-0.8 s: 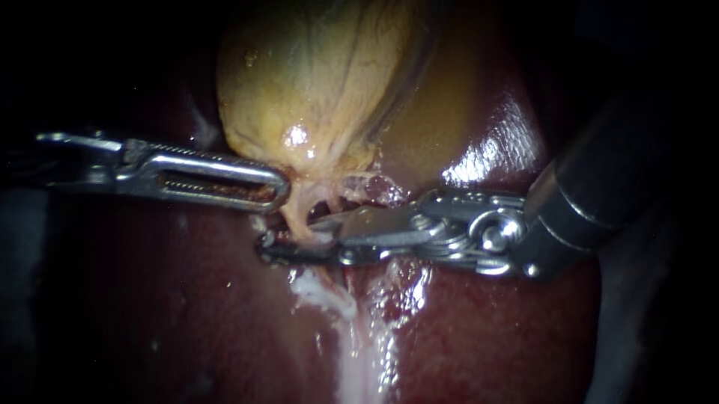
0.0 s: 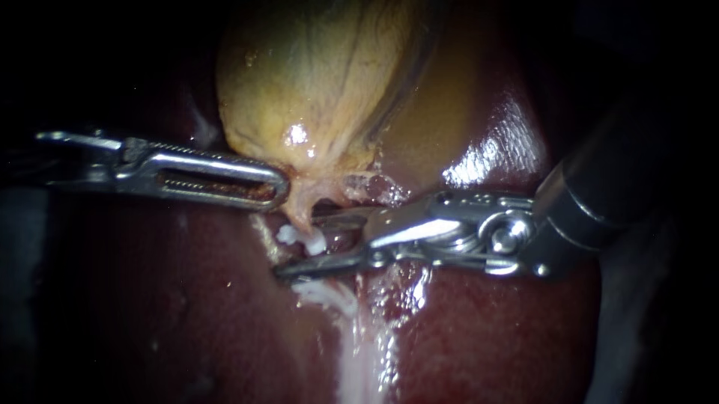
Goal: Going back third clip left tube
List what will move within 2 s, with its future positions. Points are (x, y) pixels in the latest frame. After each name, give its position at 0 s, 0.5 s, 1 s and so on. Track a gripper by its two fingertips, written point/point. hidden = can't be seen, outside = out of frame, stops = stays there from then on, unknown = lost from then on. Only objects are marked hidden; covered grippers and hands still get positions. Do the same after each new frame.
white surgical clip: (302, 238) (303, 237) (301, 238) (308, 241) (337, 240)
pale pink duct: (315, 245) (315, 245) (312, 245) (320, 245) (346, 247)
left gripper: (285, 186)/(283, 196) (286, 184)/(284, 194) (286, 183)/(284, 193) (298, 183)/(294, 193) (347, 186)/(343, 196)
right gripper: (309, 220)/(275, 273) (334, 222)/(312, 277) (411, 202)/(406, 276) (434, 196)/(439, 275) (435, 198)/(439, 275)

